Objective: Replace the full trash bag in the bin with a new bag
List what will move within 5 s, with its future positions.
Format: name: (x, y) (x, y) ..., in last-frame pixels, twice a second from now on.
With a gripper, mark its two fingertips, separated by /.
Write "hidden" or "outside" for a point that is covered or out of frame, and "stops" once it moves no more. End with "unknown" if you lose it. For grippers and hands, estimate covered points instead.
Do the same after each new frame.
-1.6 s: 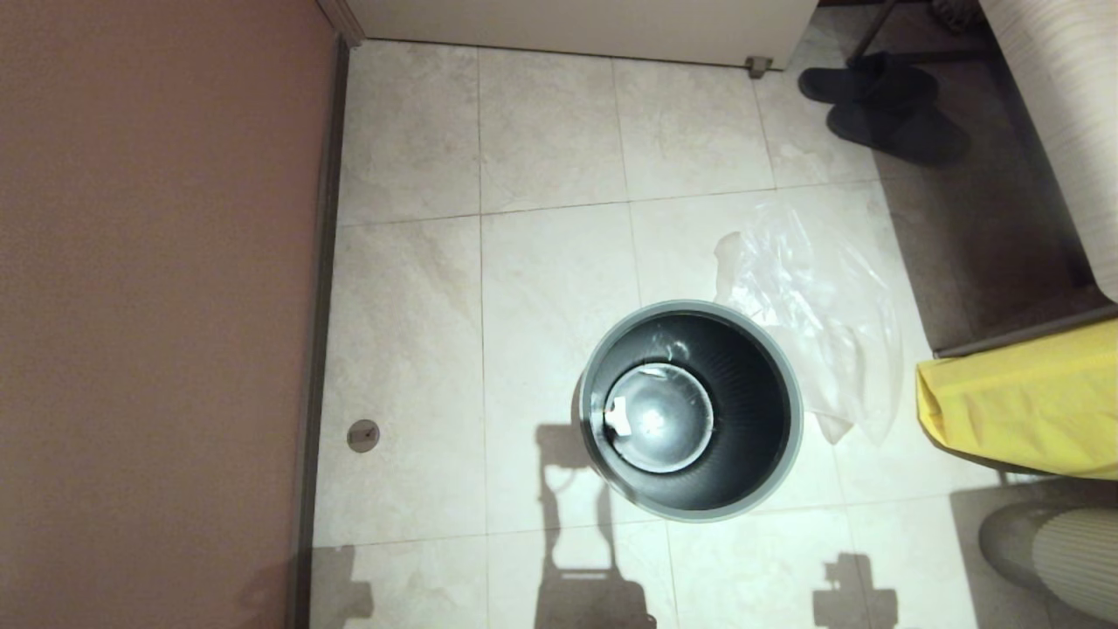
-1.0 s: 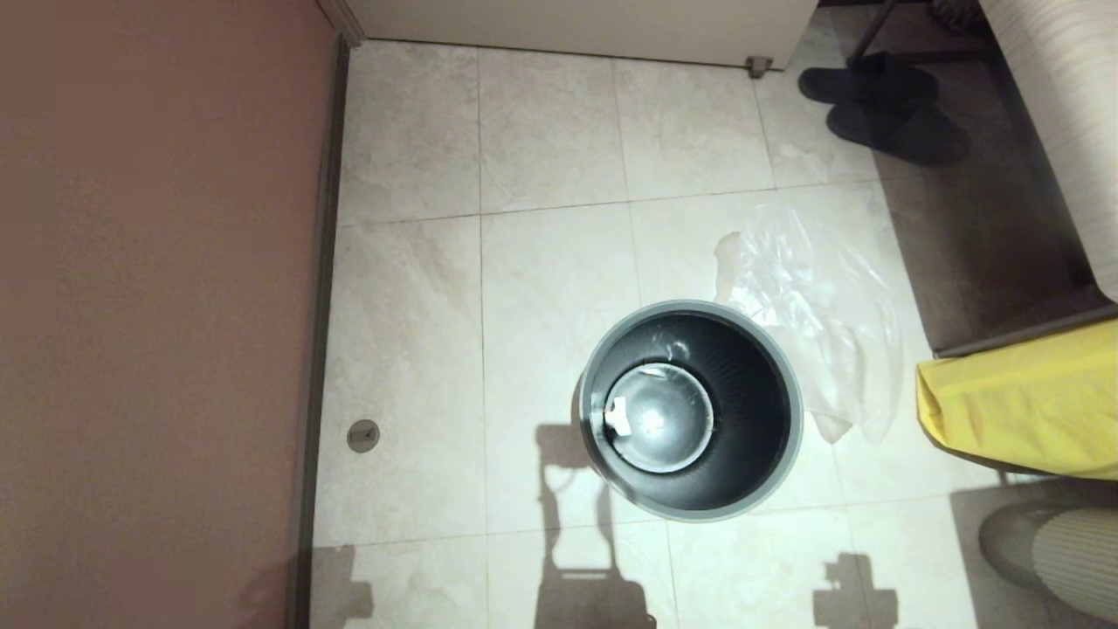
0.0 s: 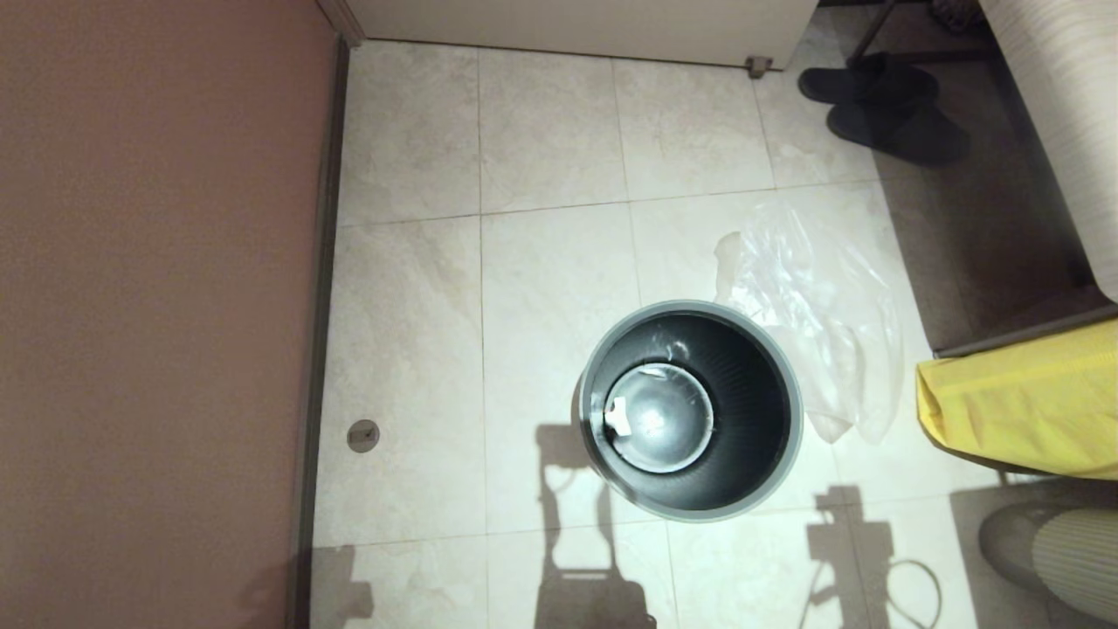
clear plastic trash bag: (809, 316) (811, 318) (812, 319) (812, 318) (813, 316) (814, 316) (814, 316) (814, 316) (809, 312) (845, 270) (900, 213)
robot's right gripper: outside outside (926, 330)/(928, 330) (861, 295)/(862, 295) (864, 290)/(903, 289) (868, 278)/(923, 283) (847, 286)/(904, 290) (842, 303)/(871, 304) (864, 296)/(866, 296) (926, 218)/(927, 219) (1038, 110)/(1040, 111)

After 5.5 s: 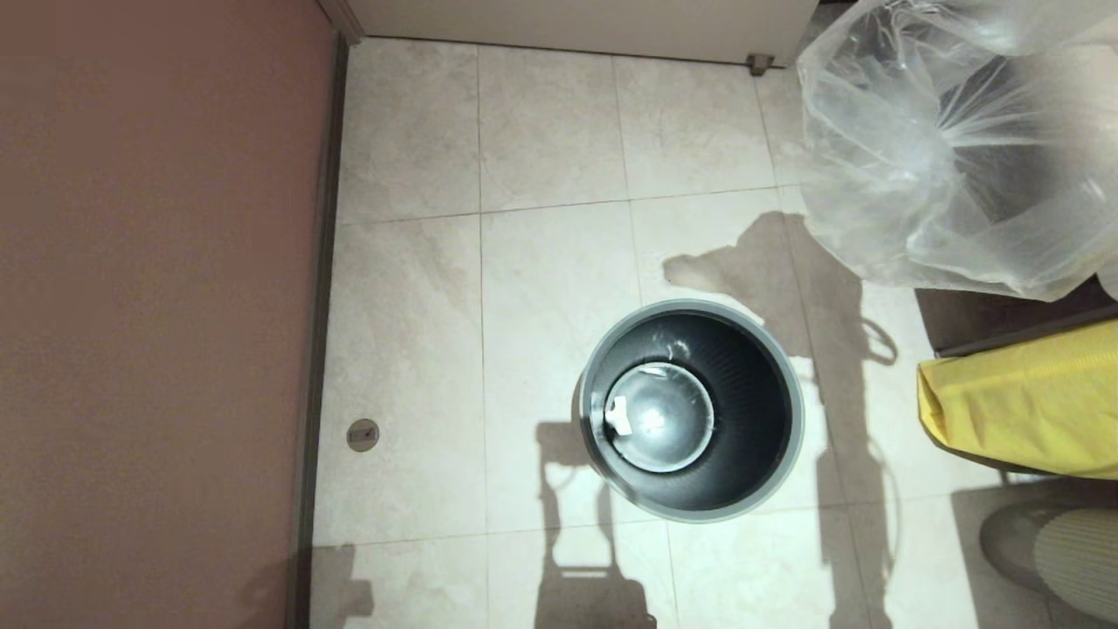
clear plastic trash bag: (966, 149) (963, 176) (926, 241) (903, 233) (905, 238) (918, 253) (867, 293) (784, 345) (721, 381) (719, 365) (731, 354)
robot's right gripper: outside outside (1069, 61)/(1069, 65) (924, 112)/(924, 116) (1004, 87)/(1004, 92) (1080, 36)/(1079, 42) (1085, 42)/(1083, 49) (869, 174)/(869, 178) (720, 300)/(721, 302) (722, 253)/(723, 254) (769, 238)/(770, 239)

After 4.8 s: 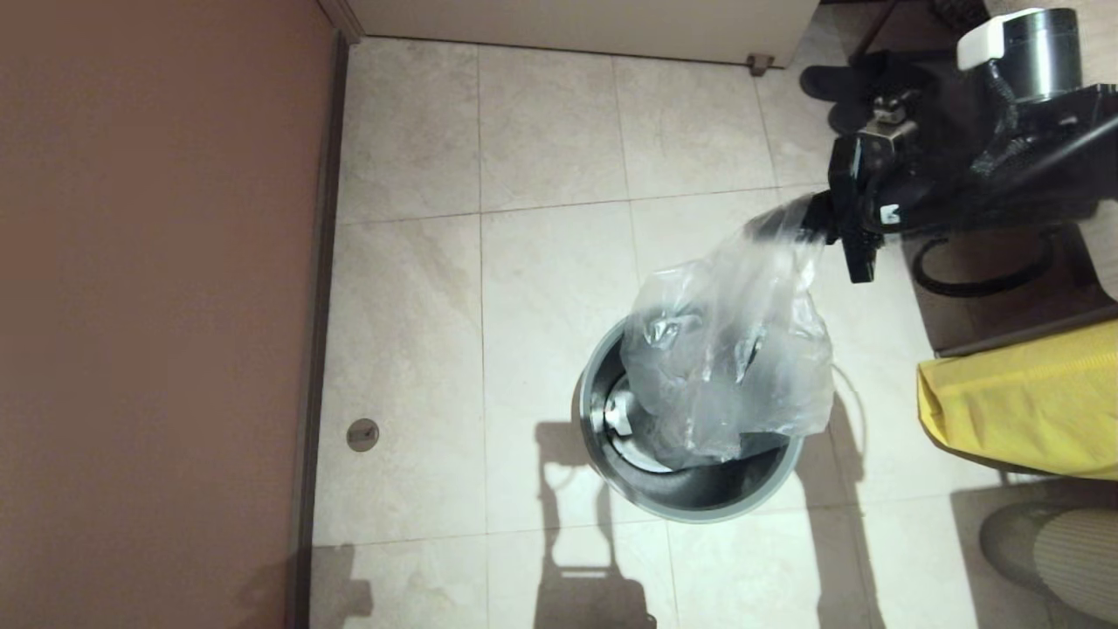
clear plastic trash bag: (725, 353) (740, 355) (781, 353) (808, 363) (821, 388) (804, 394) (788, 400) (777, 402) (771, 403) (762, 405) (740, 415)
robot's left gripper: outside outside outside outside outside outside outside (58, 603)/(61, 603) (301, 396)/(303, 396) (505, 319)/(506, 319) (579, 293)/(581, 293)
robot's right gripper: (750, 227)/(750, 229) (777, 243)/(794, 264) (842, 249)/(891, 259) (904, 339)/(935, 351) (933, 371)/(924, 411) (917, 382)/(910, 437) (905, 387)/(898, 440) (890, 395)/(884, 442) (873, 390)/(868, 431) (859, 404)/(854, 436) (833, 451)/(835, 467)

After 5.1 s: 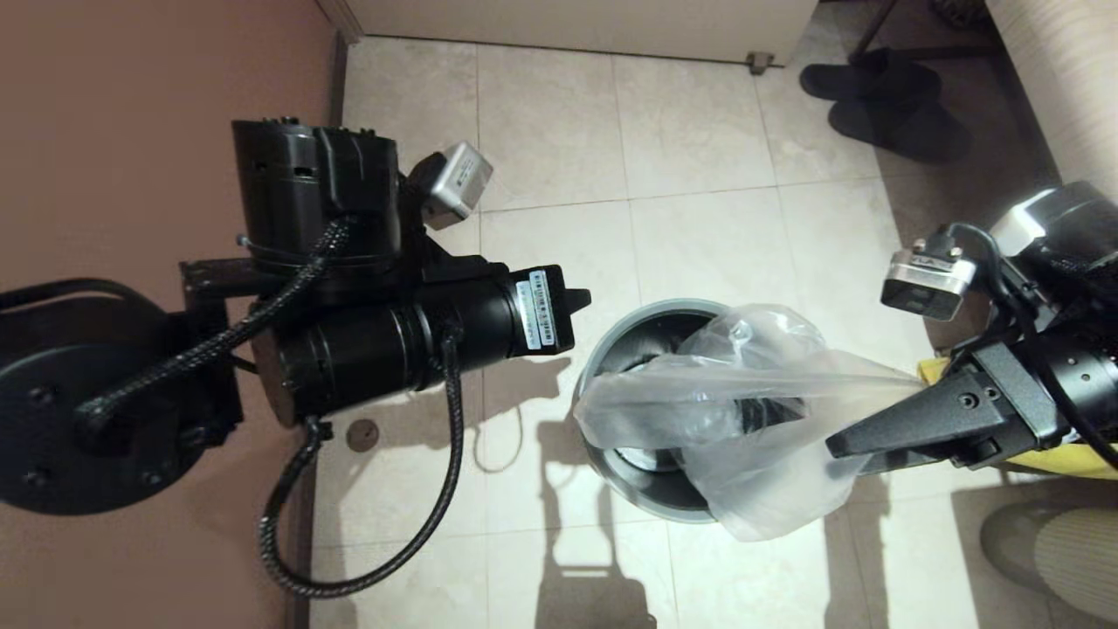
clear plastic trash bag: (737, 416) (729, 414) (721, 412) (716, 411) (721, 410) (726, 407) (727, 403) (728, 399) (724, 399) (720, 399) (710, 392)
robot's left gripper: (585, 297)/(586, 297) (589, 341)/(591, 341) (555, 384)/(592, 397) (536, 389)/(606, 424) (559, 355)/(614, 381) (602, 352)/(603, 352) (574, 349)/(576, 350) (592, 352)/(593, 352) (598, 355)/(600, 356) (575, 339)/(577, 339) (562, 317)/(563, 317)
robot's right gripper: (826, 454)/(830, 470) (798, 445)/(811, 459) (777, 422)/(796, 443) (771, 419)/(792, 442) (774, 414)/(794, 437) (787, 416)/(804, 440) (856, 408)/(857, 445) (946, 387)/(942, 416) (906, 470)/(906, 469) (788, 425)/(789, 424) (802, 388)/(803, 388)

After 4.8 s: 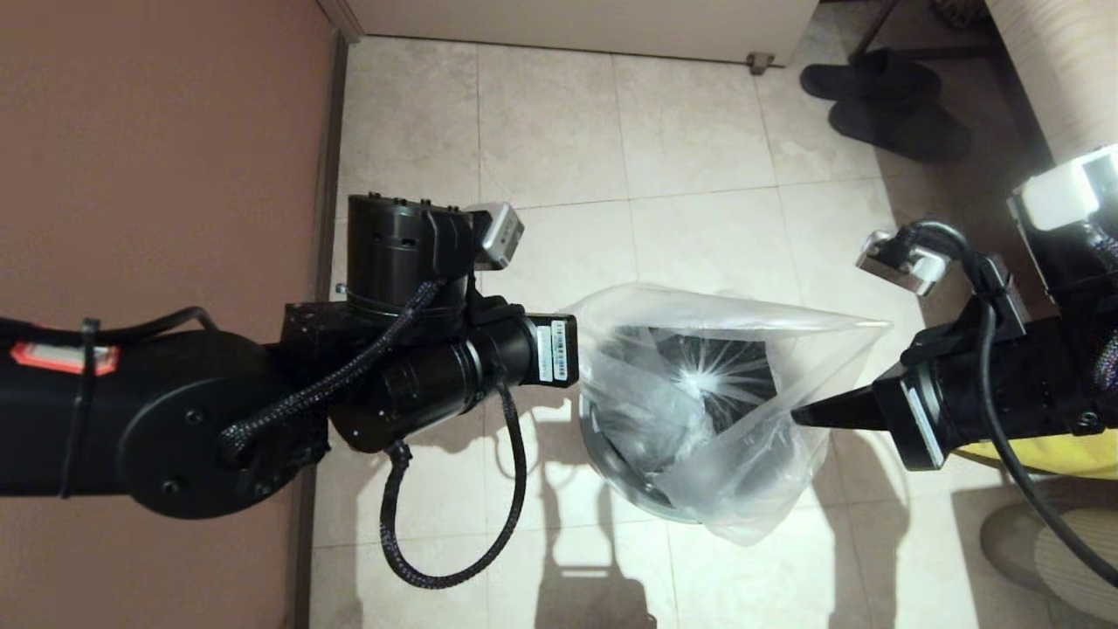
clear plastic trash bag: (715, 398) (704, 384) (701, 371) (702, 366) (713, 367) (716, 360) (717, 362) (715, 371) (705, 375) (686, 380) (679, 381)
robot's left gripper: (564, 326)/(565, 326) (566, 282)/(567, 281) (535, 282)/(537, 282) (523, 270)/(525, 269) (567, 260)/(569, 260) (591, 234)/(592, 234) (598, 229)/(599, 228) (582, 229)/(584, 229) (546, 268)/(548, 267) (510, 274)/(512, 273) (527, 272)/(529, 271)
robot's right gripper: (797, 411)/(798, 410) (800, 361)/(802, 361) (833, 313)/(835, 312) (850, 278)/(852, 278) (886, 291)/(900, 290) (869, 386)/(924, 348) (781, 353)/(853, 306) (783, 320)/(817, 300) (832, 321)/(833, 320) (789, 360)/(791, 360) (772, 345)/(774, 345)

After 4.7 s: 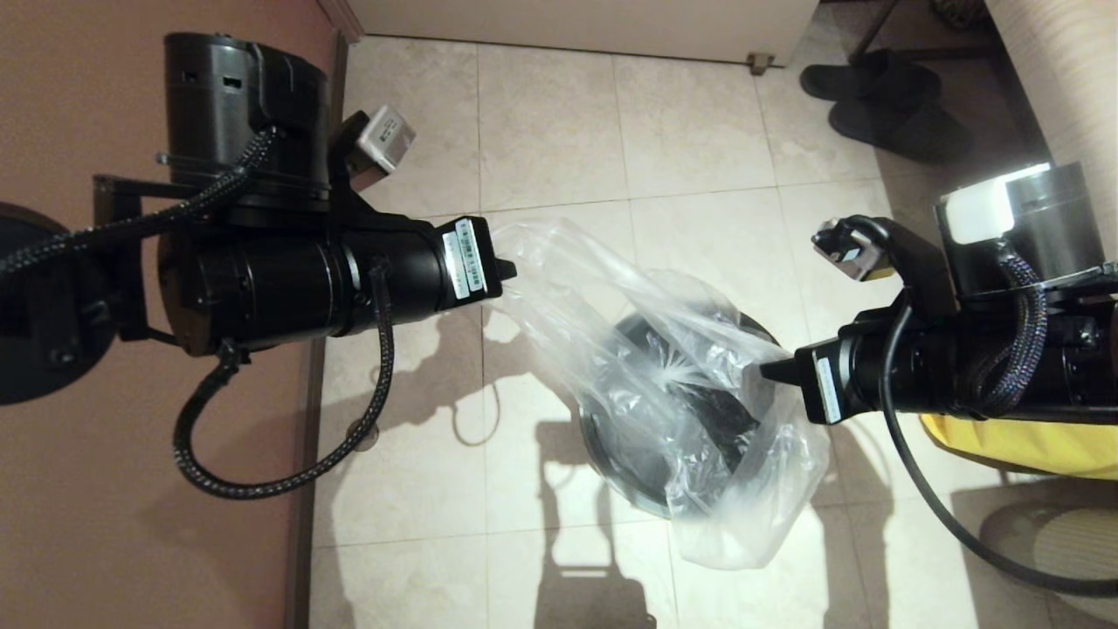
clear plastic trash bag: (674, 384) (684, 379) (692, 373) (692, 366) (694, 373) (696, 380) (697, 386) stops
robot's left gripper: (509, 270)/(511, 270) (543, 290)/(544, 289) (555, 271)/(557, 271) (573, 274)/(574, 274) (567, 309)/(586, 309) (550, 334)/(601, 335) (517, 343)/(584, 335) (503, 337)/(579, 325) (556, 295)/(603, 286) (626, 302)/(627, 302) (664, 334)/(665, 334)
robot's right gripper: (769, 365)/(770, 364) (776, 342)/(778, 342) (780, 307)/(781, 307) (774, 297)/(775, 297) (782, 306)/(786, 306) (778, 314)/(818, 316) (779, 328)/(835, 332) (782, 317)/(841, 329) (814, 276)/(855, 309) (844, 271)/(846, 274) (792, 278)/(793, 279)

